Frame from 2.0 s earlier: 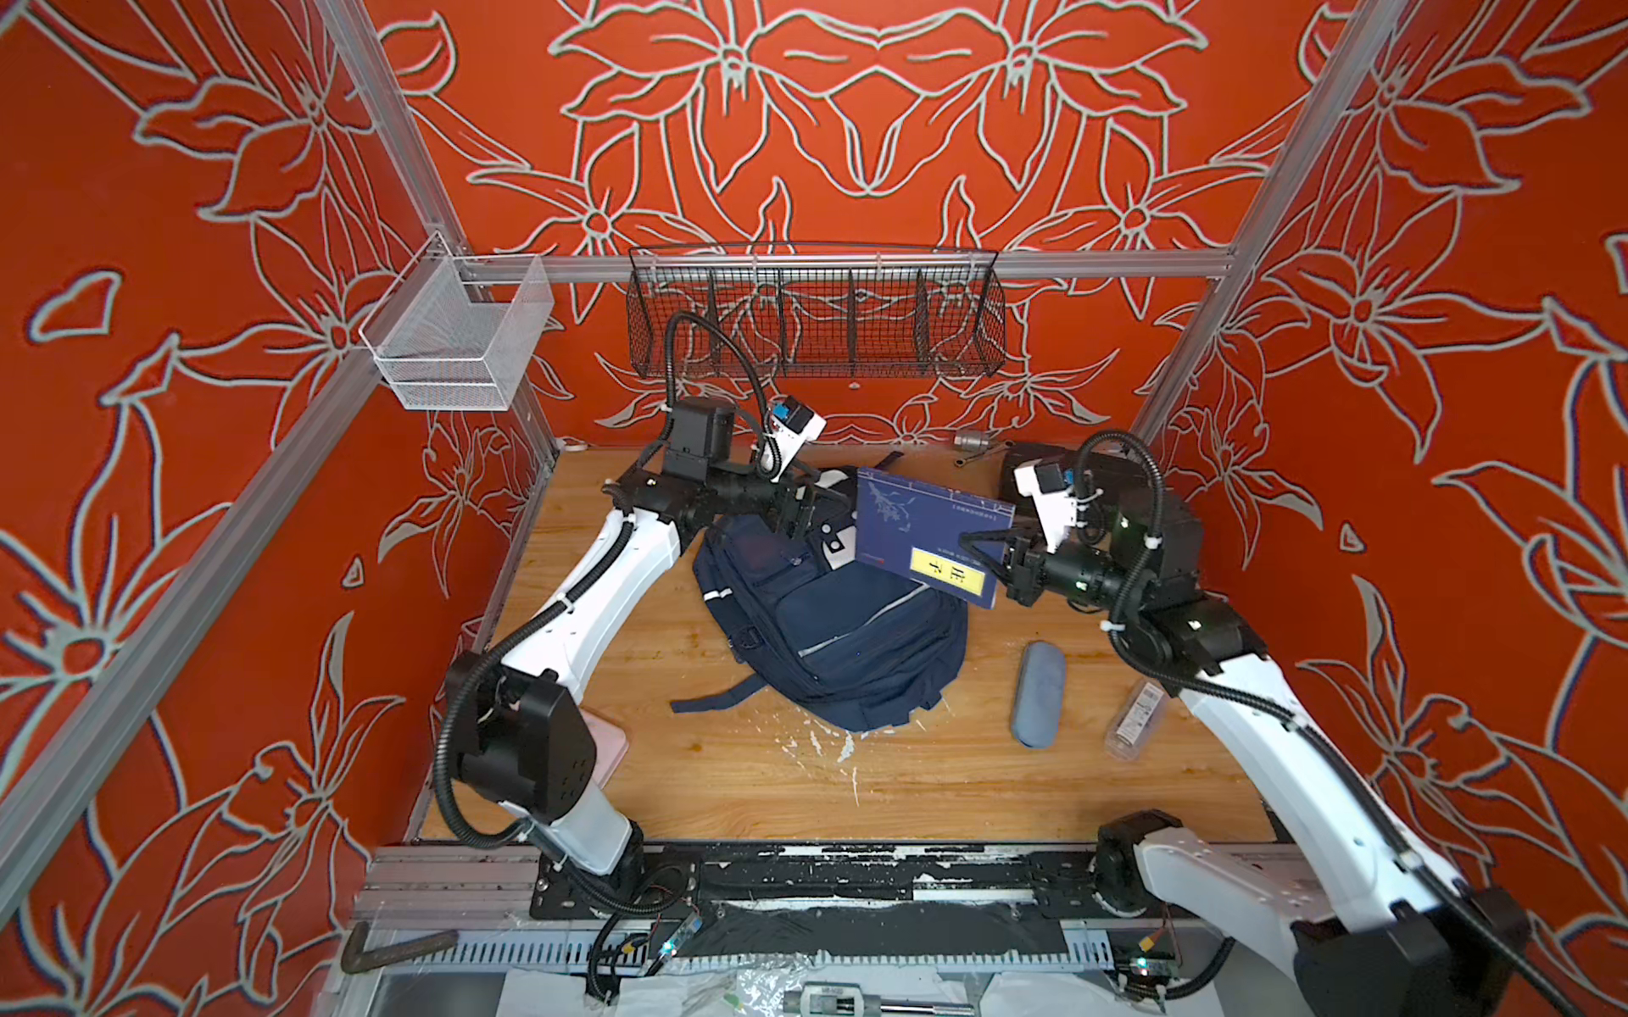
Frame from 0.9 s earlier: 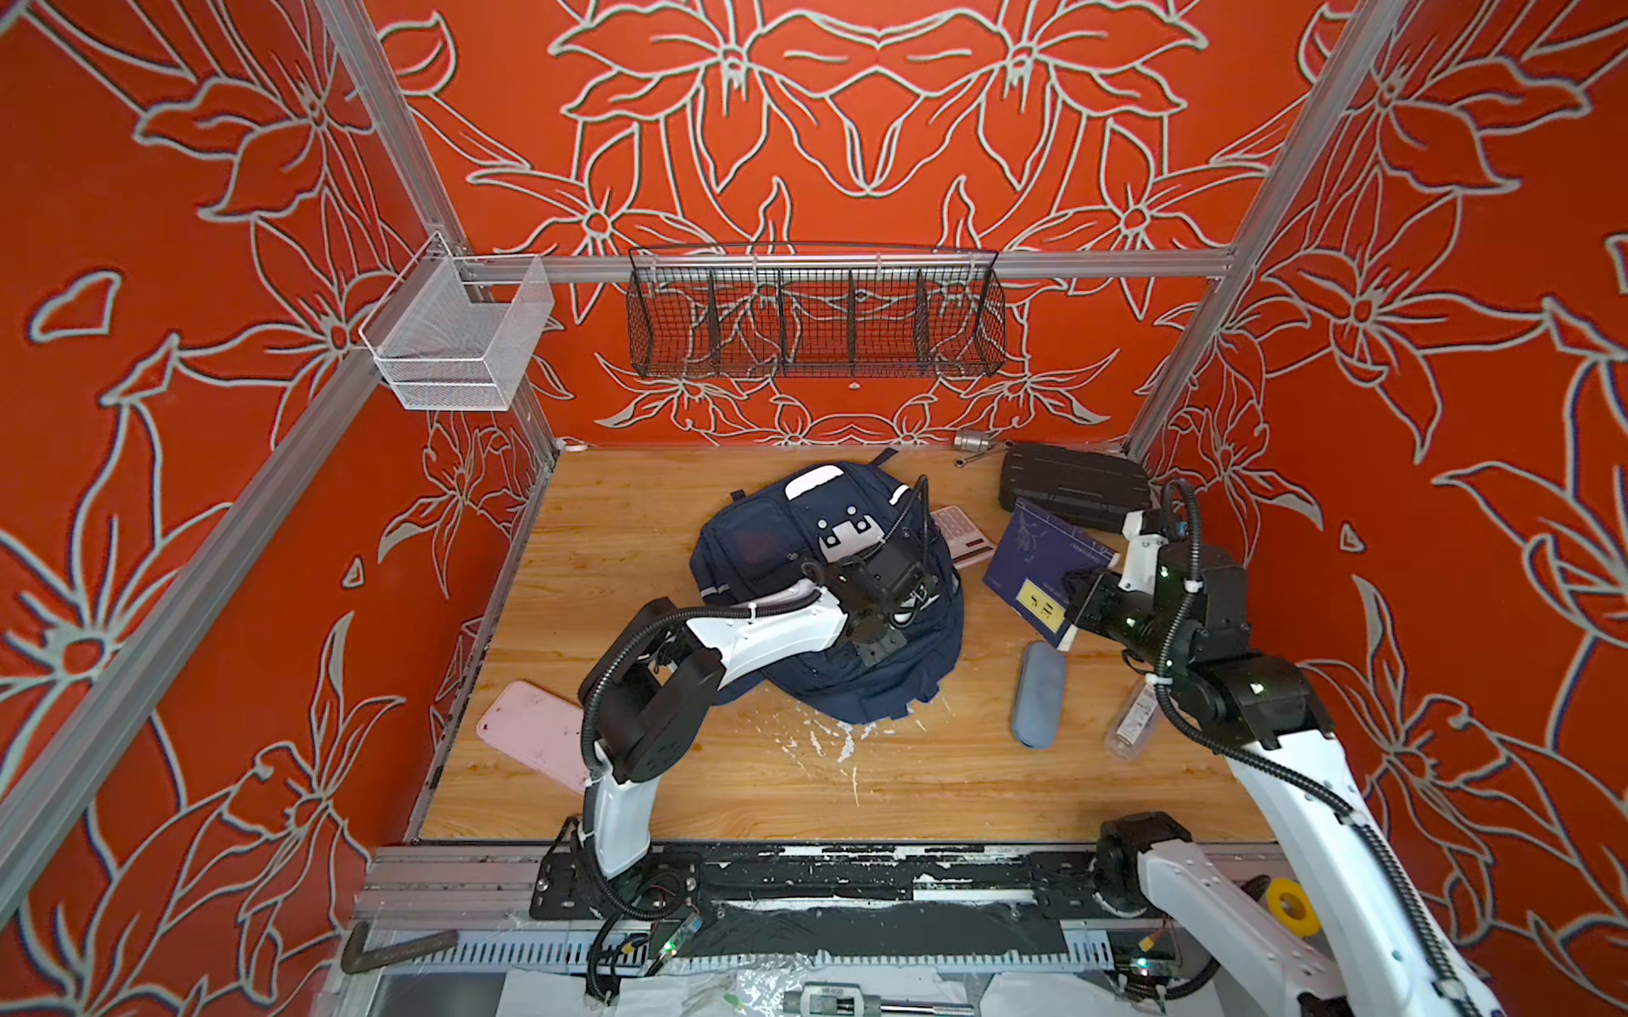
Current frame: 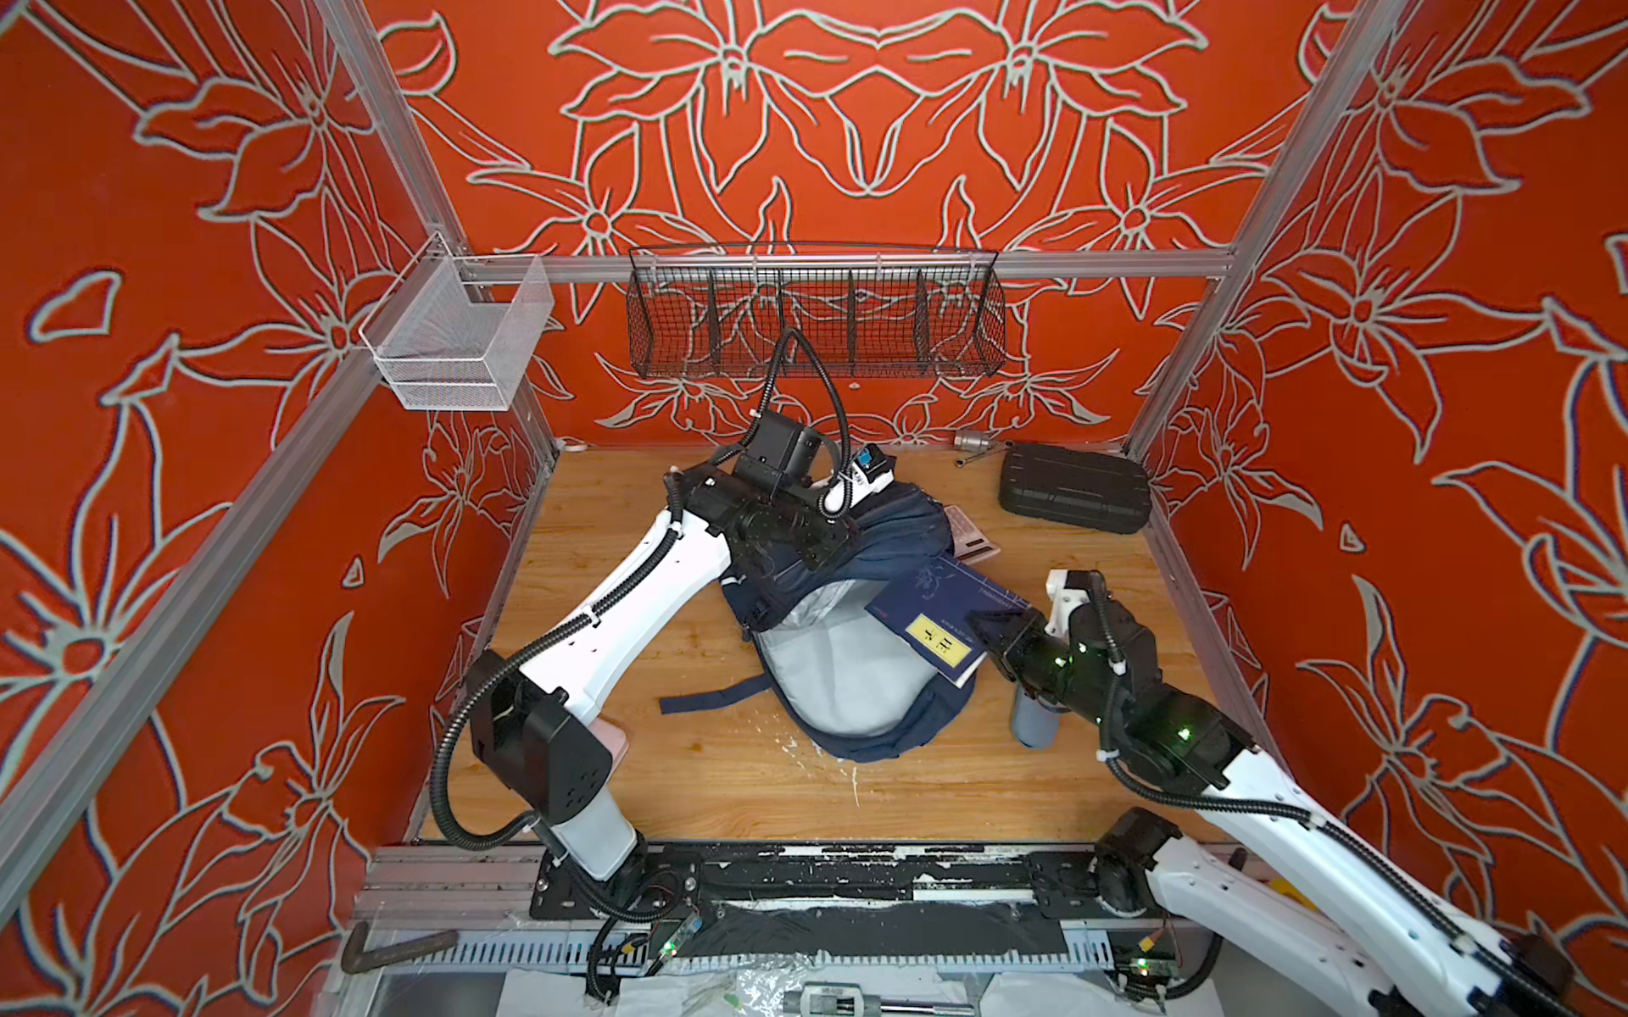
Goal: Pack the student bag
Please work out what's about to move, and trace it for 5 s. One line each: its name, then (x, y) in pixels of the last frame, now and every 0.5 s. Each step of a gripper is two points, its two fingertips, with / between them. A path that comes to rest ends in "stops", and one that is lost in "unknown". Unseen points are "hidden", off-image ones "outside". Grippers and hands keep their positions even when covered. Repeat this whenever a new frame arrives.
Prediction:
navy backpack: (847, 613) (852, 608) (852, 606) (858, 607) (862, 608) (865, 608) (862, 608) (867, 602) (876, 594) stops
dark blue book with yellow label: (949, 618) (916, 610) (894, 607) (876, 602) hidden hidden hidden hidden hidden hidden hidden
left gripper: (837, 547)/(829, 552) (847, 536)/(839, 542) (849, 536)/(841, 542) (860, 538)/(853, 543) (865, 577)/(839, 592) (761, 633)/(748, 646) (758, 641)/(748, 651) (752, 624)/(745, 632) (758, 617)/(750, 625) (769, 621)/(763, 629) (788, 624)/(786, 632)
right gripper: (974, 620)/(977, 636) (928, 618)/(931, 633) (912, 612)/(911, 628) (971, 610)/(960, 632) (1010, 585)/(1010, 636) (926, 628)/(936, 659) (895, 692)/(903, 707) (894, 676)/(898, 686) (906, 656)/(909, 666) (917, 657)/(920, 667) (931, 658)/(933, 668)

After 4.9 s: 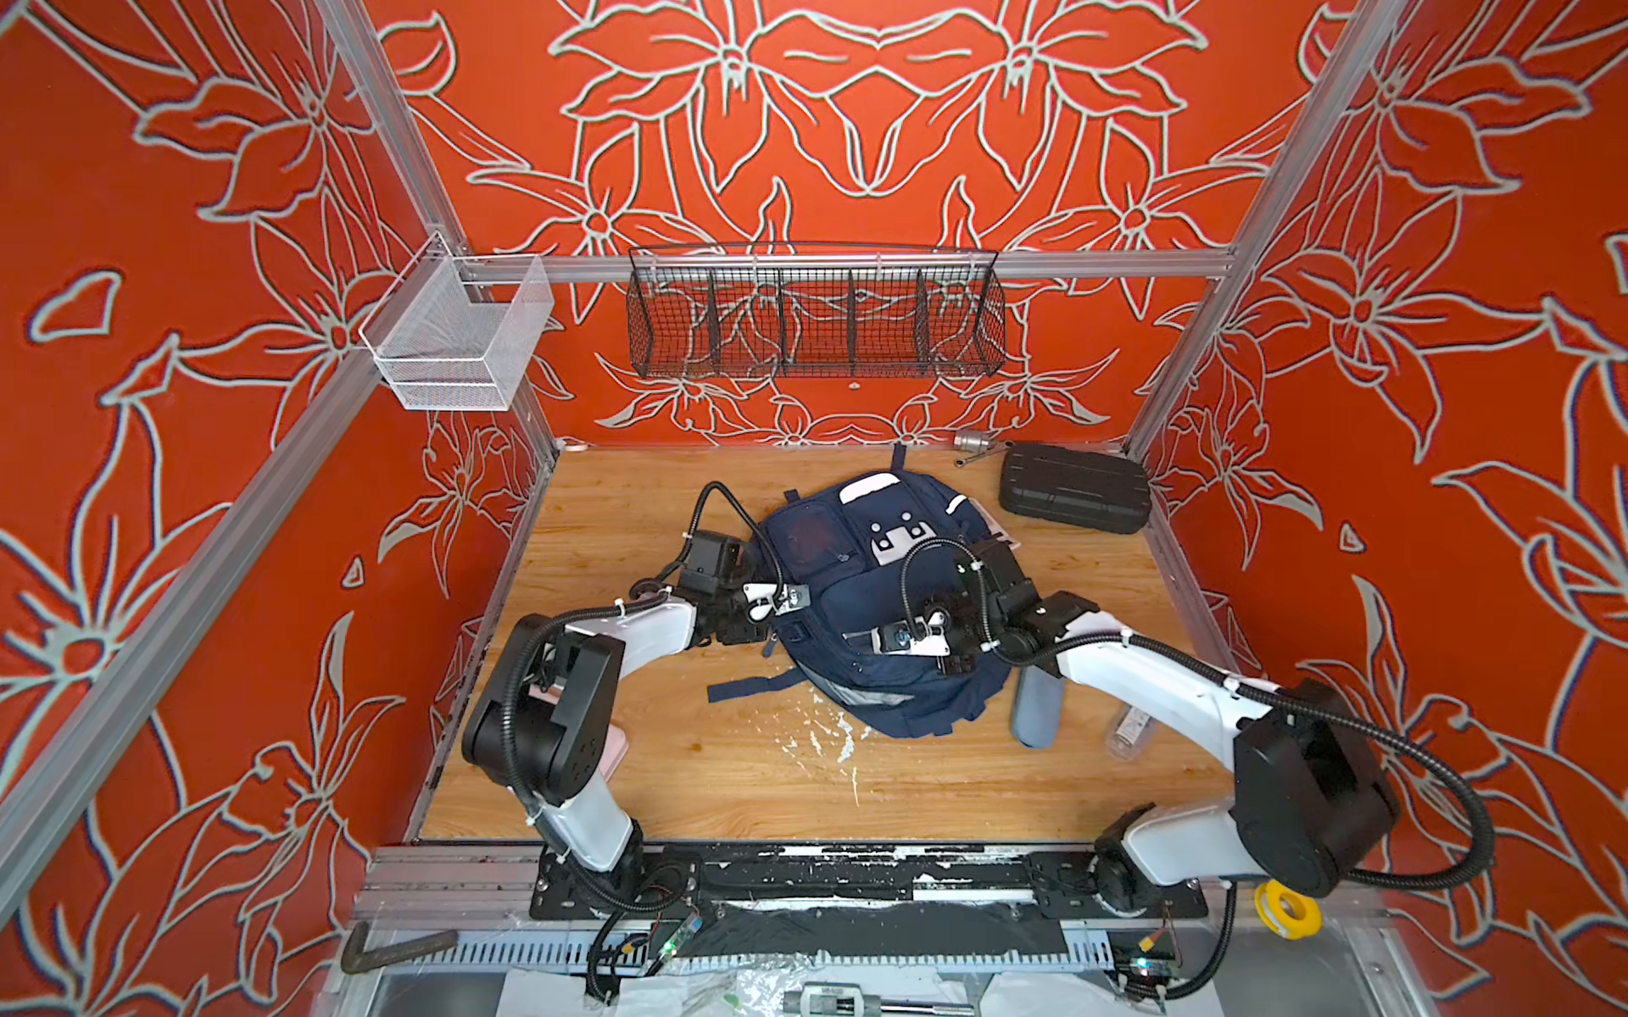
navy backpack: (885, 600) (885, 603) (837, 582) (828, 572) (837, 572) (850, 574) stops
left gripper: (786, 623)/(784, 631) (796, 628)/(794, 636) (756, 641)/(750, 648) (768, 645)/(761, 653) (786, 643)/(778, 649) (805, 639)/(797, 644) (807, 637)/(800, 642) (806, 636)/(799, 641) (806, 636)/(799, 641) (815, 630)/(807, 635) (825, 625)/(817, 630)
right gripper: (931, 659)/(933, 669) (931, 656)/(933, 666) (913, 605)/(918, 613) (894, 641)/(901, 657) (871, 656)/(879, 672) (847, 667)/(854, 680) (864, 676)/(871, 687) (878, 681)/(886, 692) (876, 681)/(883, 692) (869, 665)/(874, 673) (873, 660)/(879, 667)

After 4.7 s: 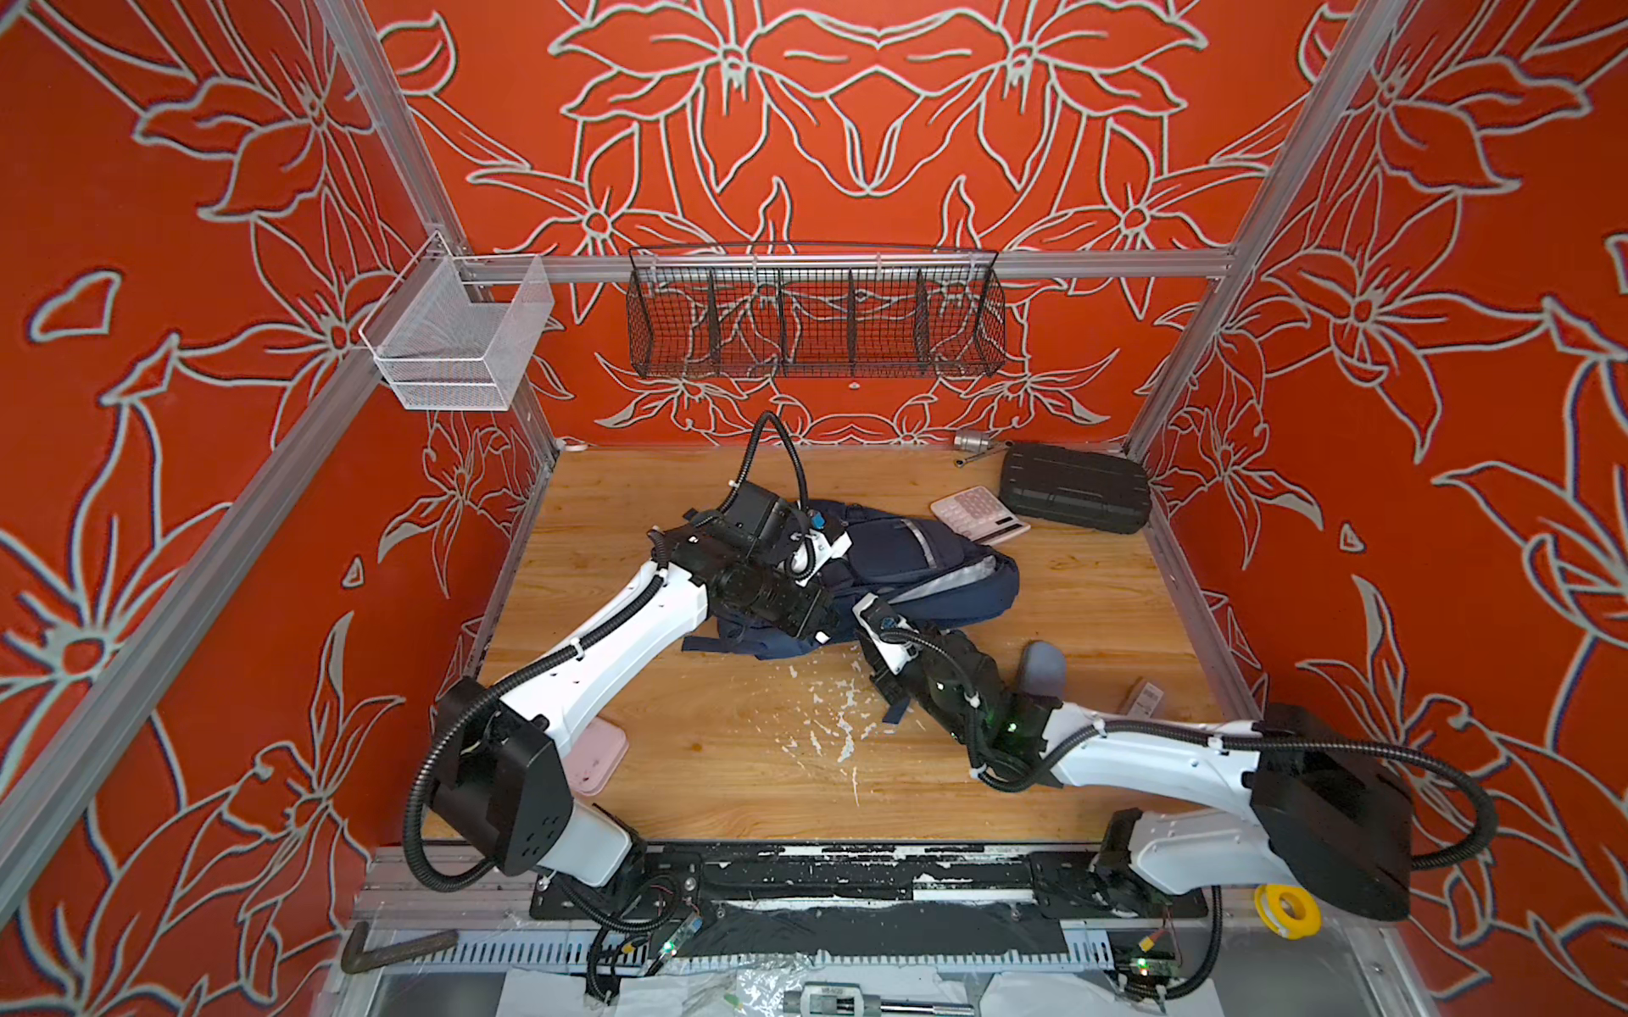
left gripper: (817, 628)/(809, 633) (829, 624)/(821, 629) (841, 620)/(834, 625) (852, 617)/(844, 622) (861, 616)/(853, 621) (870, 615)/(863, 620) (880, 615)/(872, 620) (878, 622)/(870, 627) (871, 630)/(863, 635) stops
right gripper: (867, 661)/(872, 669) (876, 660)/(882, 667) (884, 659)/(891, 665) (898, 659)/(906, 664) (917, 661)/(927, 666) (905, 667)/(915, 674) (893, 648)/(901, 655) (929, 658)/(936, 670) (919, 659)/(927, 669) stops

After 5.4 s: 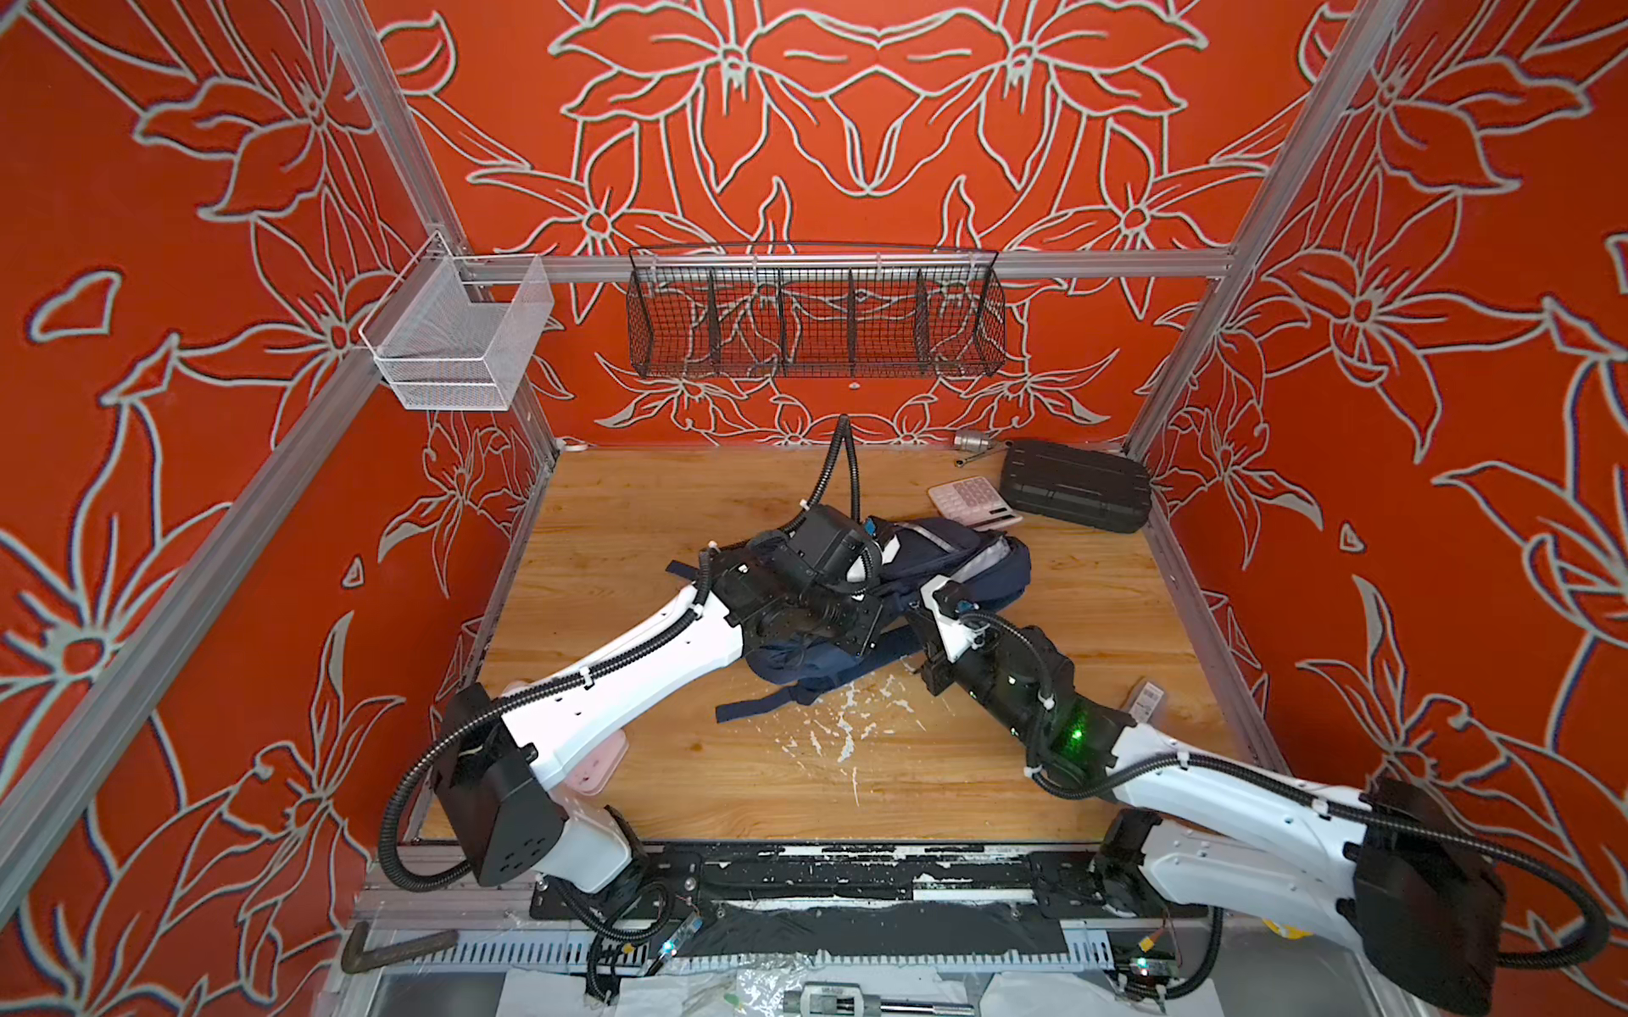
navy backpack: (870, 590) (854, 583) (833, 573) (814, 564) (813, 564) (808, 564) (809, 570) (824, 574) stops
left gripper: (870, 638)/(862, 643) (837, 631)/(828, 639) (792, 621)/(781, 633) (761, 631)/(745, 646) (817, 635)/(810, 647) (823, 632)/(817, 640) (807, 635)/(802, 642) (794, 631)/(789, 639) (808, 629)/(802, 637) (819, 634)/(814, 641) (798, 645)/(793, 653)
right gripper: (911, 656)/(918, 664) (896, 654)/(903, 661) (877, 651)/(883, 659) (860, 648)/(865, 656) (866, 645)/(871, 653) (893, 620)/(898, 627) (912, 613)/(917, 620) (893, 631)/(898, 639) (877, 628)/(882, 635) (891, 626)/(896, 634) (916, 616)/(921, 624)

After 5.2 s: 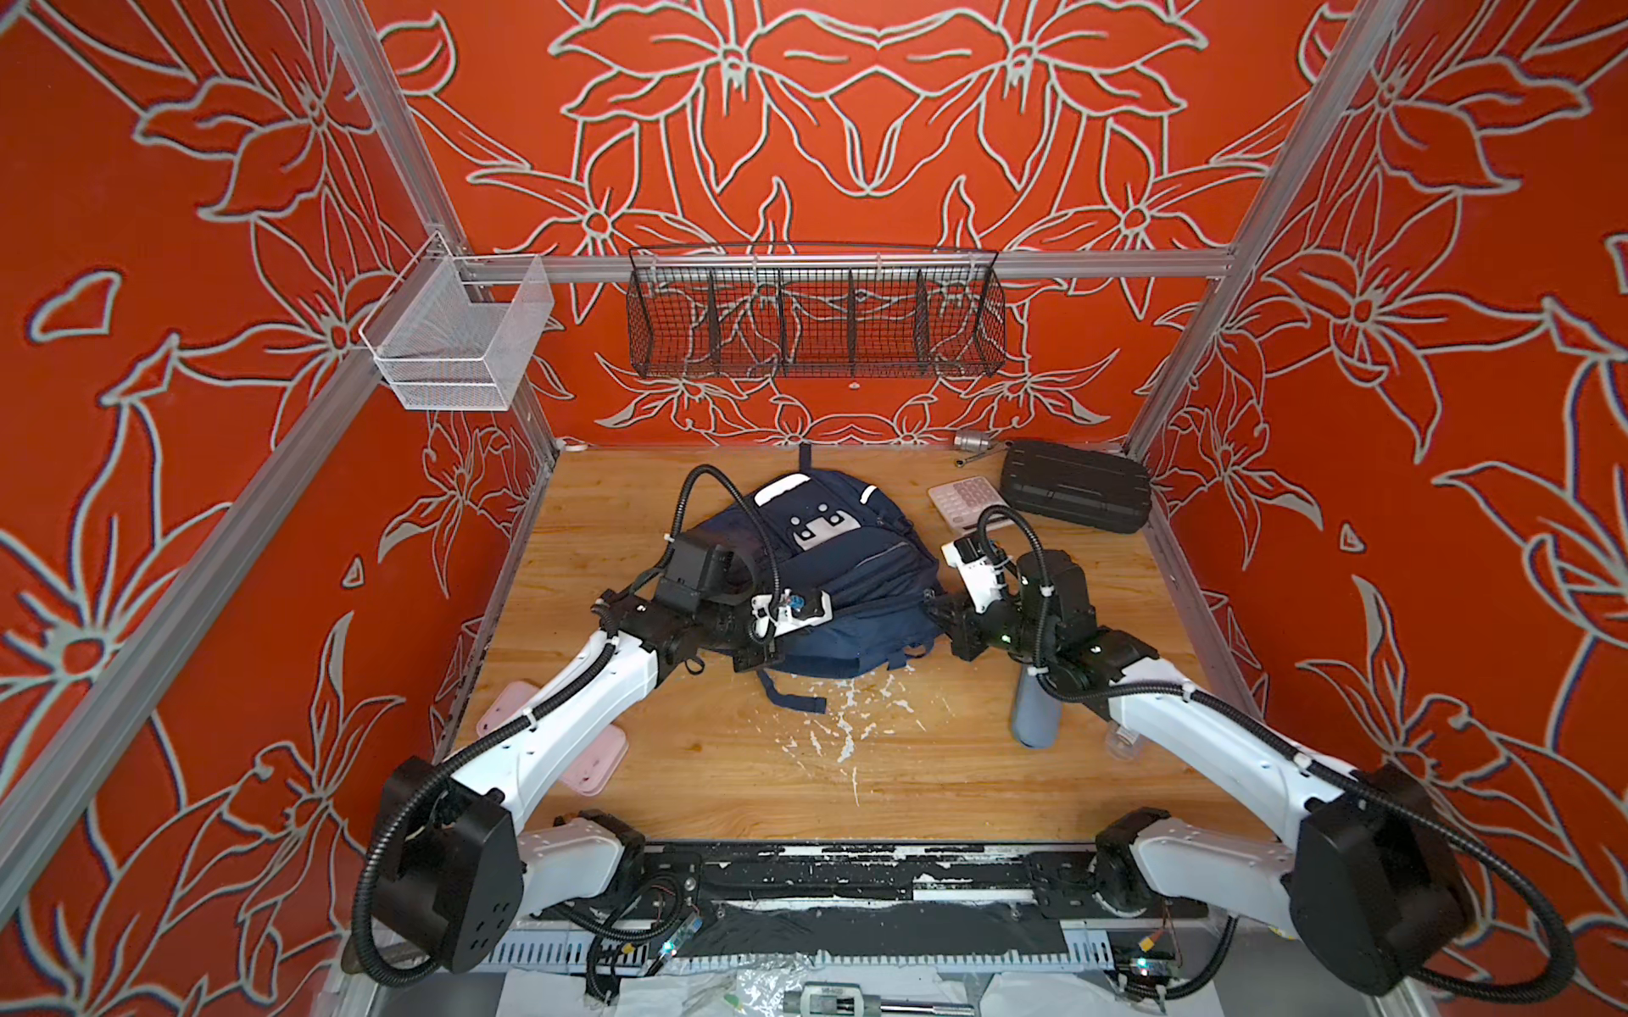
navy backpack: (819, 572) (845, 572) (852, 575) (851, 575) (851, 583) (851, 593) (847, 600) (841, 611) stops
left gripper: (776, 653)/(771, 661) (758, 628)/(753, 636) (827, 650)/(819, 661) (857, 650)/(850, 659) (839, 661)/(831, 668) (809, 674)/(802, 682) (812, 677)/(804, 686) (828, 674)/(816, 685) (843, 672)/(831, 684) (860, 673)/(847, 684) (865, 671)/(853, 681)
right gripper: (931, 608)/(936, 615) (911, 631)/(916, 638) (894, 638)/(900, 646) (910, 634)/(915, 642) (953, 615)/(957, 624) (972, 602)/(975, 609) (976, 586)/(982, 600) (992, 569)/(1007, 598) (1000, 567)/(1020, 605) (994, 587)/(1014, 623) (984, 600)/(1003, 634)

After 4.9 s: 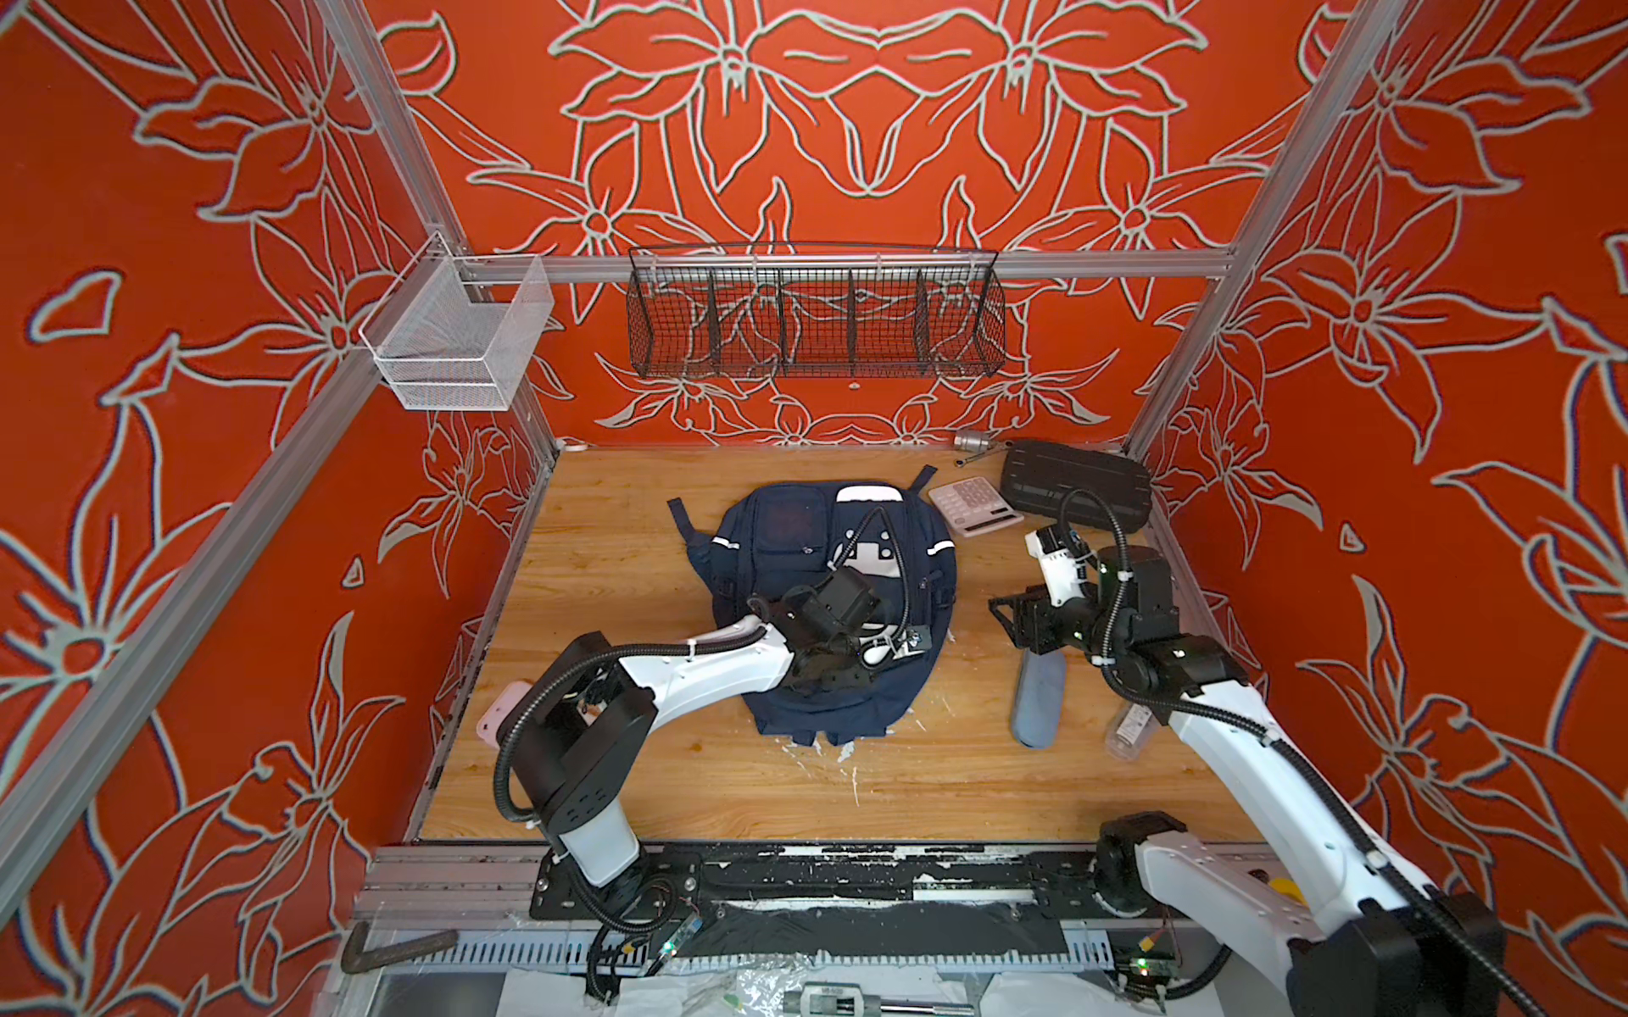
navy backpack: (834, 605) (819, 615) (804, 625) (802, 627) stops
left gripper: (872, 674)/(860, 684) (834, 659)/(824, 667) (796, 643)/(789, 651) (795, 643)/(787, 651) (794, 643)/(786, 651) (794, 645)/(786, 652) (794, 646)/(786, 653) (794, 646)/(786, 653) (794, 640)/(786, 648) (803, 639)/(795, 647) (819, 641)/(811, 648)
right gripper: (989, 603)/(1010, 638) (961, 587)/(974, 615) (933, 572)/(939, 592) (922, 581)/(928, 597) (913, 587)/(921, 600) (912, 589)/(918, 600) (911, 589)/(916, 599) (911, 587)/(916, 595) (909, 589)/(914, 597) (904, 576)/(909, 584) (895, 552)/(900, 559)

